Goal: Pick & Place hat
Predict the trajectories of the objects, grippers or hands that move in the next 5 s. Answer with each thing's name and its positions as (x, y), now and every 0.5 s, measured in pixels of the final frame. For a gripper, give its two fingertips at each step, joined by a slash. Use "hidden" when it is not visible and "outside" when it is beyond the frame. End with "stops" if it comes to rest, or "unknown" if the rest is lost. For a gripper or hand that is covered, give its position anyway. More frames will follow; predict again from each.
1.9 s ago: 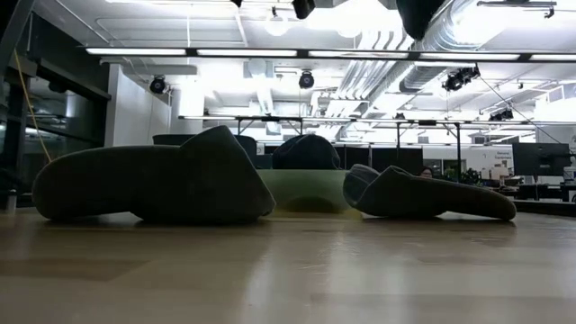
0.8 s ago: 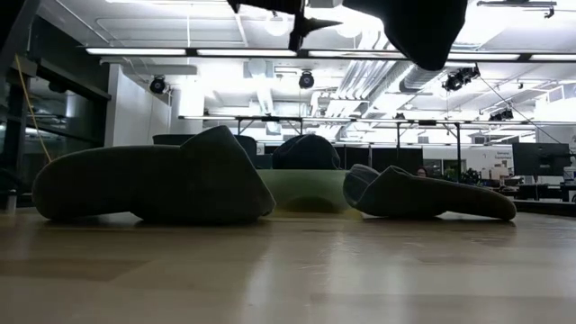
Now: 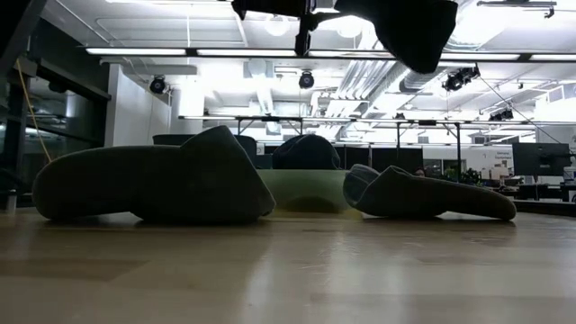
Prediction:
dark blue baseball cap: (408, 25) (415, 11) (416, 11) (397, 19) (379, 26) (360, 34) (353, 33) (346, 32) (338, 31) (342, 26) (344, 25)
robot's left gripper: (353, 10)/outside (354, 2)/(355, 1) (355, 2)/(355, 2) (354, 8)/(354, 8) (345, 35)/(345, 35) (331, 25)/(332, 25) (305, 12)/(305, 12) outside (318, 7)/(318, 7) outside outside
robot's right gripper: outside (369, 2)/outside outside outside outside outside outside outside/(396, 4) outside outside/(404, 0) (386, 20)/(393, 34)

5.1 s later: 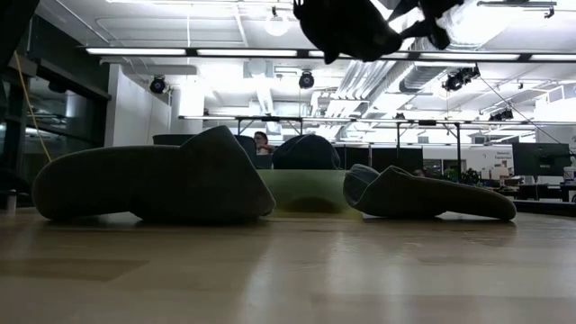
dark blue baseball cap: (344, 25) (343, 25) (342, 26) (341, 26) (341, 26) (343, 27) (346, 40) (347, 39) (347, 37) (349, 38) (384, 62)
robot's left gripper: outside outside outside outside outside (324, 3)/(324, 3) (328, 20)/(328, 20) (330, 18)/(330, 18) (329, 17)/(329, 18) (330, 12)/(331, 23) outside/(309, 18)
robot's right gripper: (382, 24)/(389, 39) (375, 35)/(378, 53) (367, 34)/(364, 58) (364, 39)/(362, 63) (356, 45)/(353, 70) (364, 16)/(354, 42) outside/(360, 24) (366, 3)/(358, 26) (360, 18)/(360, 19) (359, 20)/(359, 20) (368, 32)/(368, 32)

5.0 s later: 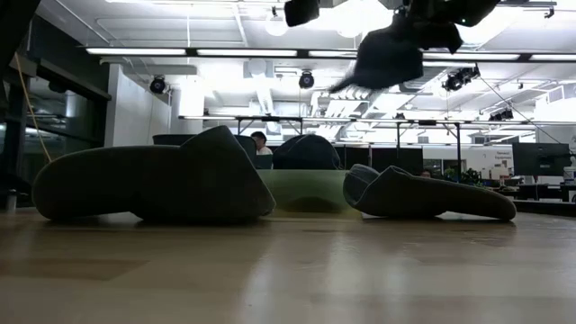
dark blue baseball cap: (384, 62) (373, 72) (357, 79) (338, 92) (323, 109) (321, 128) (322, 135) (318, 141) (314, 143) stops
robot's left gripper: outside/(309, 18) (267, 41)/(278, 47) (275, 73)/(286, 69) (294, 78)/(301, 63) (287, 55)/(287, 34) (287, 50)/(286, 28) (287, 50)/(286, 28) (287, 50)/(286, 28) (287, 53)/(287, 32) stops
robot's right gripper: (368, 32)/(368, 32) (358, 44)/(358, 44) (339, 47)/(339, 47) (326, 56)/(326, 56) (311, 72)/(311, 72) (304, 96)/(304, 96) (308, 110)/(308, 110) (303, 136)/(303, 136) (296, 132)/(296, 132) (300, 142)/(299, 141) (306, 114)/(303, 113)

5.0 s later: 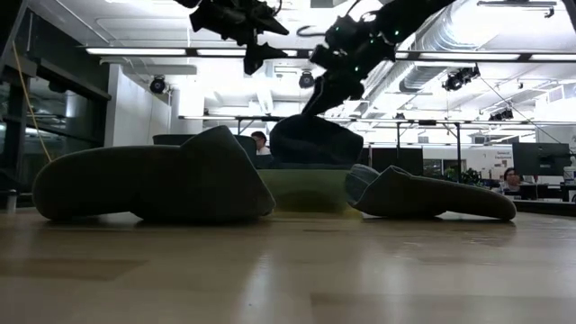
dark blue baseball cap: (314, 147) (314, 147) (314, 147) (314, 147) (314, 150) (314, 160) stops
robot's left gripper: (287, 54)/(288, 33) (287, 54)/(288, 33) (288, 54)/(289, 33) (289, 52)/(290, 31) (295, 47)/(295, 26) (295, 47)/(295, 25) (295, 47)/(296, 25) (299, 43)/(300, 19) (299, 43)/(300, 19) (299, 43)/(300, 19) (307, 35)/(307, 10)
robot's right gripper: (306, 114)/(303, 113) (323, 82)/(323, 84) (320, 87)/(320, 88) (305, 104)/(305, 104) (306, 146)/(306, 146) (310, 160)/(310, 160) (305, 176)/(305, 176) (303, 157)/(303, 157) (307, 126)/(309, 129) (342, 97)/(340, 106) (392, 105)/(378, 113)

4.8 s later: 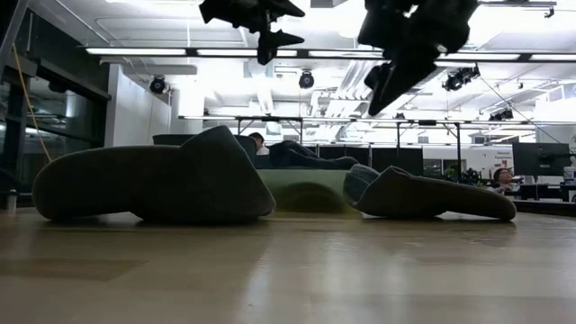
gray slipper: (421, 193) (421, 193) (422, 194) (422, 195) (423, 195) (445, 197) (466, 175) (461, 110) (405, 45) (371, 5) hidden
robot's left gripper: (302, 40)/(303, 16) (307, 34)/(307, 9) (307, 34)/(307, 9) (307, 34)/(307, 9) (307, 34)/(307, 9) (307, 34)/(307, 9) (306, 34)/(307, 9) (307, 34)/(307, 9) (307, 34)/(307, 9) outside outside
robot's right gripper: (379, 104)/(370, 112) (395, 114)/(376, 122) (406, 162)/(384, 164) (405, 189)/(388, 184) (406, 189)/(401, 188) (417, 191)/(417, 191) (439, 160)/(439, 160) (434, 59)/(434, 59) outside outside outside

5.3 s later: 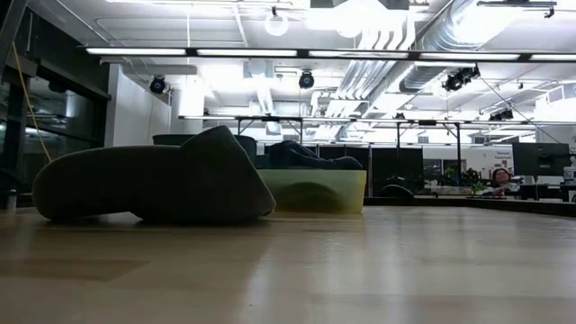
gray slipper: hidden hidden hidden hidden hidden hidden hidden (337, 1) (303, 44) (280, 105) (254, 111)
robot's left gripper: outside outside outside outside outside outside outside outside (288, 35)/(288, 34) (265, 93)/(265, 93) (243, 97)/(243, 97)

